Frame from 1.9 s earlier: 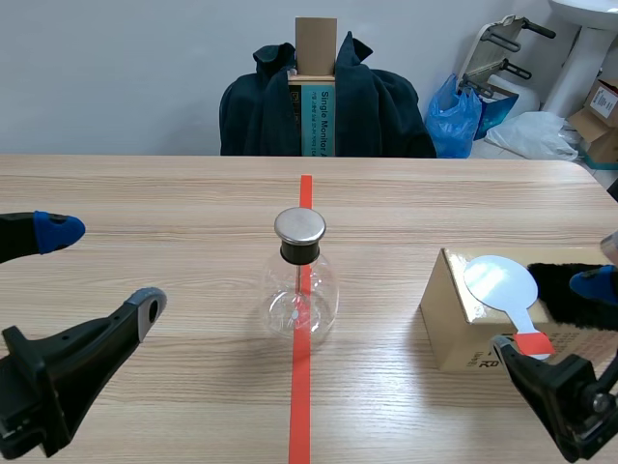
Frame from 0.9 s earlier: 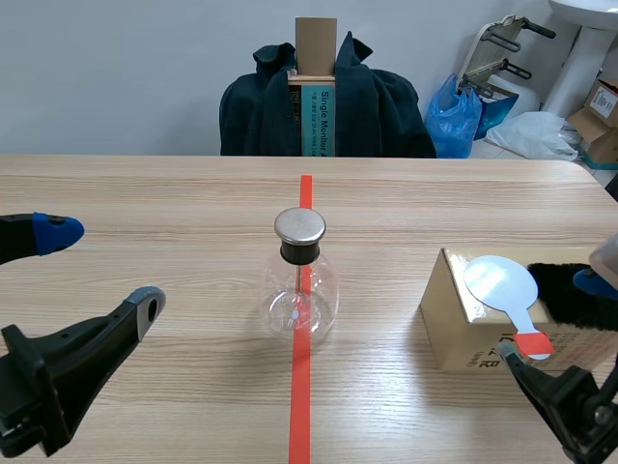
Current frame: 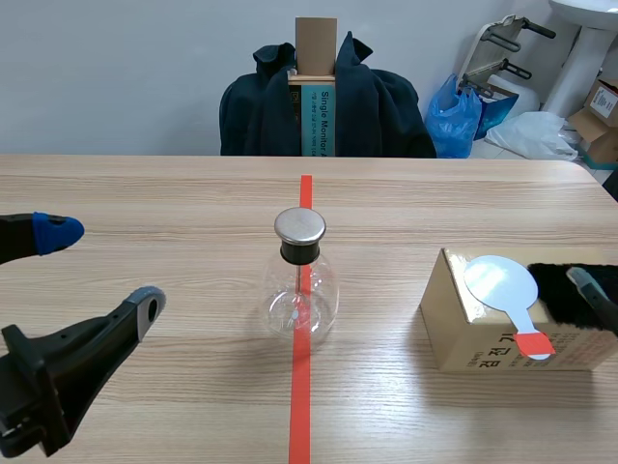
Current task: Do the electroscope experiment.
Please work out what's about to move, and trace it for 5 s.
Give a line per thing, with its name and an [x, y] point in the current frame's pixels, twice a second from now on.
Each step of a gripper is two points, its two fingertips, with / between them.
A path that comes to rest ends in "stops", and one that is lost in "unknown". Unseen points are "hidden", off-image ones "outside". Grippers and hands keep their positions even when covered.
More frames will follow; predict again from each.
robot's left gripper: [85, 241]/[155, 298] [86, 244]/[156, 303] [86, 244]/[156, 303] [86, 244]/[156, 303] [86, 244]/[156, 303] [85, 243]/[155, 301] [95, 251]/[142, 290] [117, 270]/[117, 270] [117, 270]/[117, 270] [117, 270]/[117, 270] [75, 292]/[75, 292]
robot's right gripper: [587, 267]/outside outside outside [558, 394]/[601, 326] [524, 378]/[563, 310] [523, 352]/[567, 286] [531, 337]/[548, 310] [539, 324]/[540, 323] [589, 251]/[590, 250] outside outside

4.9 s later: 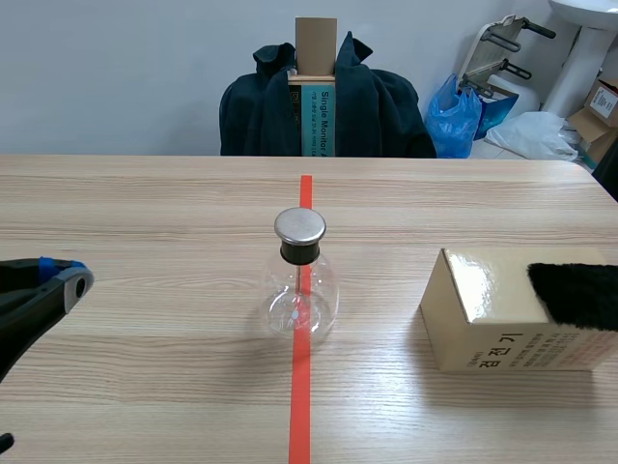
white round paddle with red-taped handle: hidden hidden hidden hidden [567, 49] [486, 61] [402, 91] [372, 149] [356, 176] [340, 192] [325, 210]
robot's left gripper: [88, 280]/[88, 280] [102, 340]/[102, 340] [207, 313]/[207, 313] [233, 303]/[233, 303] stops
robot's right gripper: outside outside outside outside outside [525, 74]/[526, 73] [428, 103]/[429, 102] [398, 174]/[398, 173] [397, 201]/[397, 200] [377, 209]/[377, 208] [358, 241]/[358, 240]

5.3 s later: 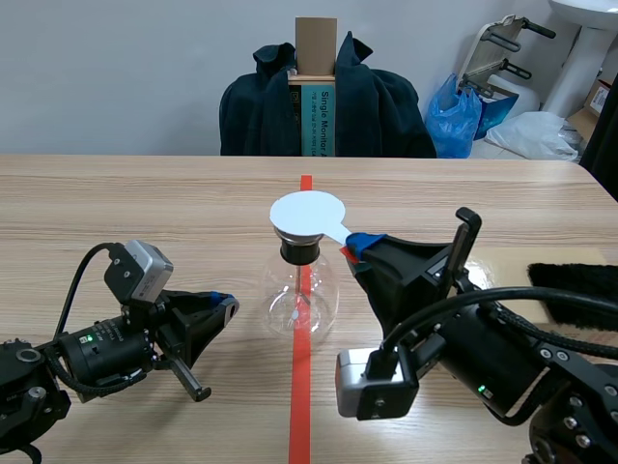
white round paddle with red-taped handle: [316, 221] [335, 212] [375, 199] [360, 203] [327, 216] [328, 216] [352, 206] [382, 196] [423, 144] hidden hidden
robot's left gripper: [235, 306]/[235, 306] [235, 306]/[235, 306] [235, 306]/[235, 306] [235, 306]/[235, 306] [235, 306]/[235, 306] [235, 306]/[235, 306] [235, 306]/[235, 306] [235, 306]/[235, 306] [235, 306]/[235, 306] [235, 306]/[235, 306] [216, 300]/[216, 300]
robot's right gripper: [355, 246]/[355, 244] [371, 236]/[371, 235] [407, 220]/[407, 219] [398, 223]/[399, 222] [358, 243]/[359, 242] [352, 248]/[352, 246] [379, 232]/[379, 230] [418, 216]/[419, 214] [441, 191]/[441, 190] outside outside

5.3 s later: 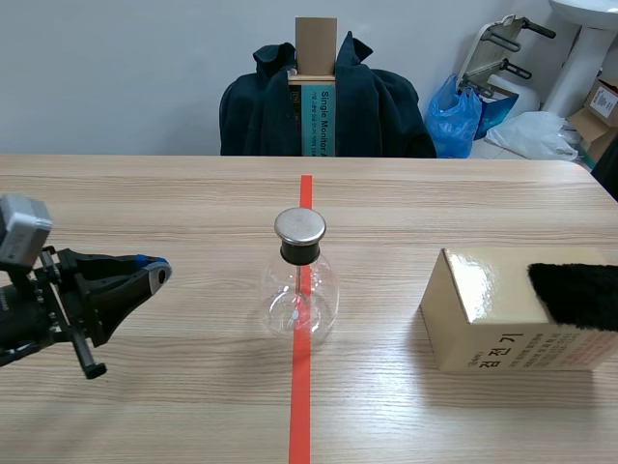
white round paddle with red-taped handle: hidden hidden [616, 176] [611, 228] [605, 293] [598, 305] [608, 305] [601, 305] [590, 305] [605, 300] [613, 293]
robot's left gripper: [171, 273]/[171, 273] [147, 278]/[147, 278] [113, 281]/[113, 281] [94, 241]/[141, 337] [89, 244]/[142, 349] [91, 247]/[143, 353] stops

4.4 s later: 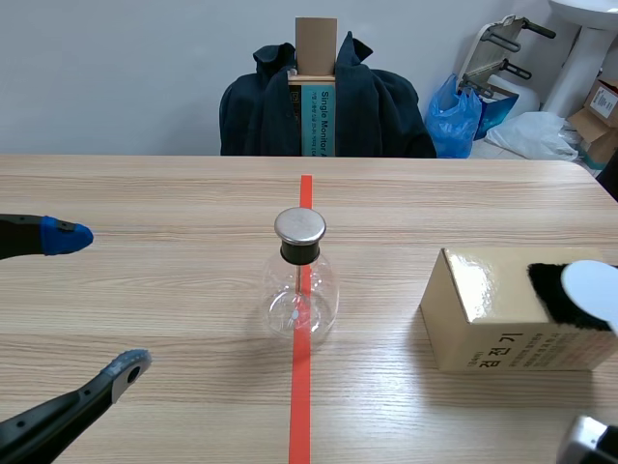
white round paddle with red-taped handle: [603, 303] [616, 291] [597, 303] hidden hidden hidden hidden hidden hidden hidden hidden
robot's left gripper: [91, 249]/[143, 354] [91, 249]/[143, 354] [91, 249]/[143, 354] [91, 249]/[143, 354] [91, 249]/[143, 354] [91, 249]/[143, 354] [90, 251]/[142, 356] [111, 305]/[111, 305] [152, 324]/[152, 324] [215, 314]/[215, 314] [246, 317]/[246, 317]

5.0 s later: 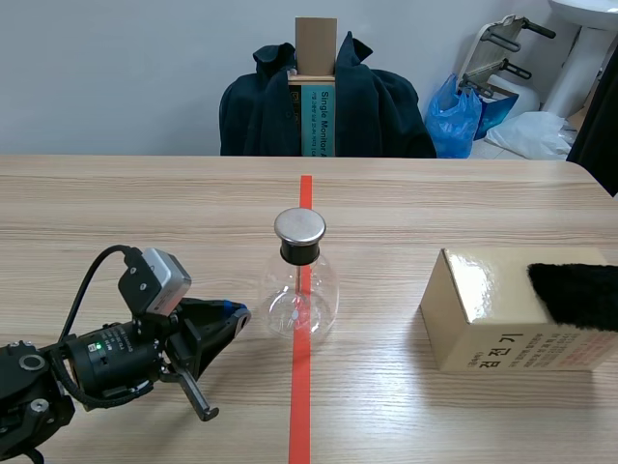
white round paddle with red-taped handle: hidden hidden [414, 59] [381, 132] [365, 176] [337, 204] [308, 218] [313, 215] [343, 204] [375, 199] [356, 211]
robot's right gripper: outside outside [440, 71]/[441, 69] [406, 156]/[407, 154] [393, 195]/[394, 194] [371, 222]/[371, 221] [343, 239]/[344, 238] [344, 241]/[344, 239] [375, 224]/[375, 223] [409, 214]/[409, 213] [383, 232]/[383, 230]

